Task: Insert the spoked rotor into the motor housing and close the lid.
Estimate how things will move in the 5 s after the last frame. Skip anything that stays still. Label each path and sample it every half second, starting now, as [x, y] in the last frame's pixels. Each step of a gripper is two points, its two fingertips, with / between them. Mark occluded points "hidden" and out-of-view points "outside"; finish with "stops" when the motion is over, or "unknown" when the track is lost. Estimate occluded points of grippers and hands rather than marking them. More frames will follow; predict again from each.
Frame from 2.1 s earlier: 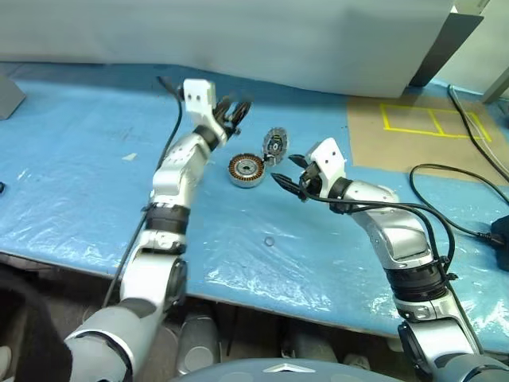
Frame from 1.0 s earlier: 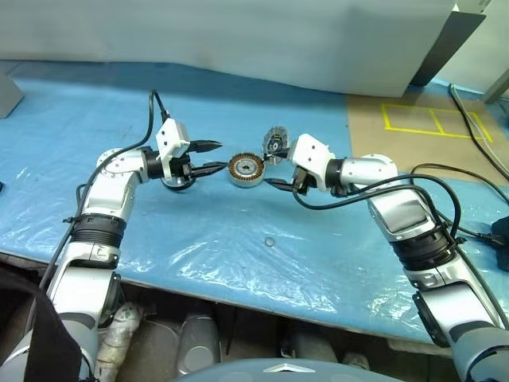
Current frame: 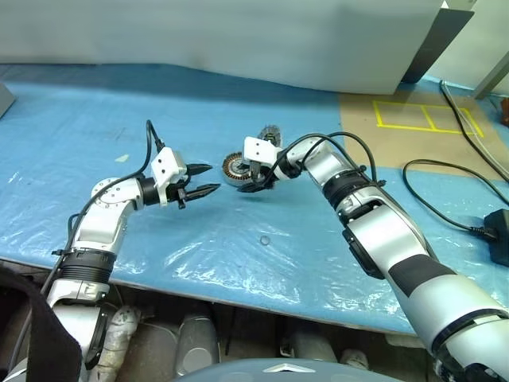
motor housing with copper coils: [240, 169] [237, 167] [237, 166] [239, 169] [240, 189] [236, 215] [231, 220] stops
round motor lid: [270, 143] [267, 142] [268, 141] [268, 142] [261, 156] [252, 174] [247, 177] [248, 177] stops
left gripper: [213, 166]/[221, 185] [212, 168]/[221, 185] [211, 168]/[220, 186] [212, 169]/[221, 187] [216, 167]/[225, 185] [221, 167]/[229, 185] [227, 167]/[234, 185] [230, 177]/[237, 195] [231, 187]/[238, 206] [222, 188]/[229, 207] [223, 187]/[230, 206]
right gripper: [238, 166]/[237, 189] [238, 162]/[235, 180] [235, 164]/[233, 180] [239, 167]/[240, 184] [243, 186]/[248, 206] [238, 212]/[251, 235] [230, 216]/[251, 247] [258, 215]/[262, 244] [285, 217]/[275, 245] [268, 223]/[259, 248] [269, 233]/[266, 243]

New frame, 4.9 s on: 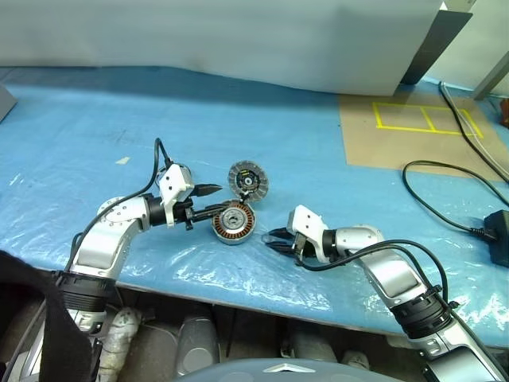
small metal ring: [266, 238] [247, 270] [243, 276] [243, 276] [243, 276] [243, 275] [251, 261] [252, 234] [238, 212] [231, 215] [231, 217]
left gripper: [223, 187]/[230, 206] [223, 187]/[230, 206] [219, 197]/[225, 216] [218, 202]/[225, 221] [217, 203]/[224, 222] [218, 203]/[224, 222] [219, 199]/[226, 217] [216, 204]/[223, 222] [210, 214]/[217, 233] stops
right gripper: [268, 232]/[265, 244] [272, 235]/[271, 240] [254, 250]/[254, 281] [245, 262]/[246, 296] [242, 259]/[240, 293] [239, 253]/[236, 282] [247, 253]/[245, 268] [250, 230]/[247, 240] [237, 207]/[234, 217] [230, 209]/[227, 220] [230, 212]/[227, 223]

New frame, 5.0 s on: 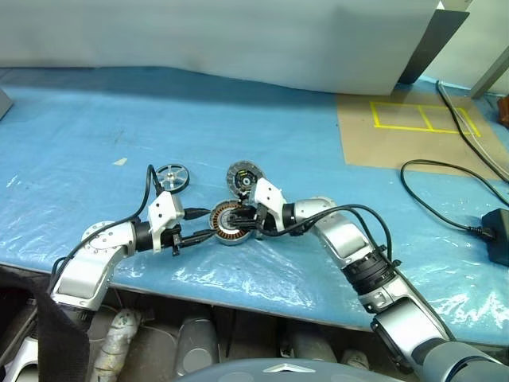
right gripper: [230, 212]/[227, 223] [229, 209]/[224, 226] [235, 205]/[229, 220] [225, 211]/[224, 214] [225, 213]/[225, 216] [223, 215]/[223, 218] [221, 216]/[221, 219] [222, 213]/[221, 216] [229, 202]/[227, 205] [231, 213]/[230, 216] [226, 213]/[225, 216]

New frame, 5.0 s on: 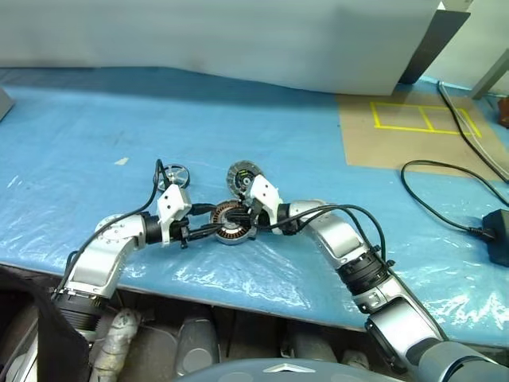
spoked rotor: [172, 179] [171, 179] [173, 178] [173, 177] [175, 177] [178, 176] [178, 177] [181, 179] [182, 183] [203, 193] [225, 203]
left gripper: [217, 206]/[224, 225] [184, 224]/[188, 244] [170, 196]/[176, 214] [178, 174]/[185, 189] [177, 169]/[182, 185] [172, 160]/[174, 177] [175, 166]/[176, 183] [180, 171]/[180, 182] [182, 176]/[183, 183] [203, 184]/[203, 191] [224, 193]/[224, 200]
right gripper: [226, 213]/[225, 216] [237, 194]/[235, 197] [233, 204]/[231, 207] [221, 217]/[220, 220] [231, 212]/[231, 215] [245, 206]/[244, 210] [253, 207]/[252, 210] [258, 208]/[257, 211] [259, 208]/[258, 211] [267, 204]/[266, 207] [277, 199]/[275, 202]

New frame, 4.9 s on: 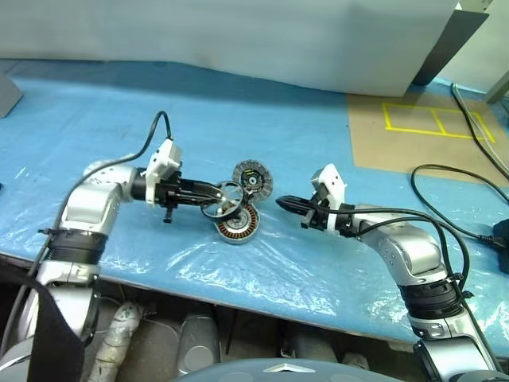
motor housing with copper coils: [237, 221] [237, 221] [237, 221] [233, 219] [230, 220] [226, 225] stops
round motor lid: [253, 180] [253, 180] [253, 180] [249, 177] [250, 181] [251, 189] [249, 189] [247, 187] [245, 184] [240, 183] [239, 184]
spoked rotor: [224, 201] [231, 207] [232, 212] [231, 213] [228, 215] [226, 222] stops
left gripper: [223, 192]/[223, 199] [229, 198]/[229, 204] [231, 203]/[230, 209] [229, 204]/[229, 210] [227, 204]/[226, 210] [223, 192]/[225, 206] [208, 188]/[212, 203] [203, 194]/[208, 208] [198, 200]/[204, 213] [200, 202]/[206, 215] [203, 202]/[209, 215]
right gripper: [277, 199]/[275, 201] [277, 200]/[276, 203] [279, 202]/[278, 204] [280, 203]/[279, 206] [280, 204]/[279, 207] [276, 207]/[275, 209] [258, 210]/[256, 213] [240, 213]/[239, 215] [222, 215]/[221, 218] [221, 217]/[220, 220] [231, 202]/[230, 205]

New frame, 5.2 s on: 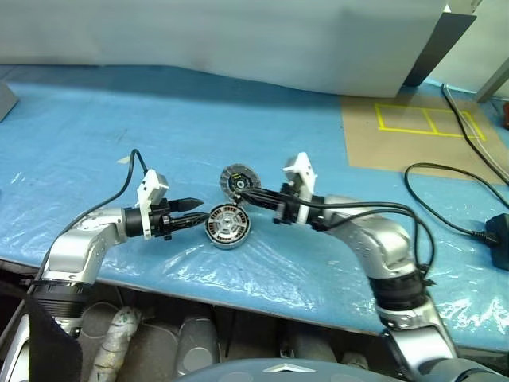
round motor lid: [240, 184] [238, 184] [234, 189] [228, 206] [225, 219] stops
left gripper: [204, 202]/[211, 215] [205, 201]/[210, 214] [201, 203]/[206, 216] [197, 201]/[203, 213] [193, 197]/[201, 209] [193, 197]/[200, 209] [194, 199]/[201, 212] [194, 200]/[201, 212] [197, 203]/[203, 213] [203, 209]/[206, 215] [206, 212]/[208, 215]
right gripper: [237, 191]/[235, 194] [260, 168]/[258, 172] [240, 172]/[238, 174] [225, 194]/[224, 197] [220, 213]/[220, 216] [224, 208]/[219, 224] [229, 197]/[219, 229] [226, 205]/[220, 234] stops

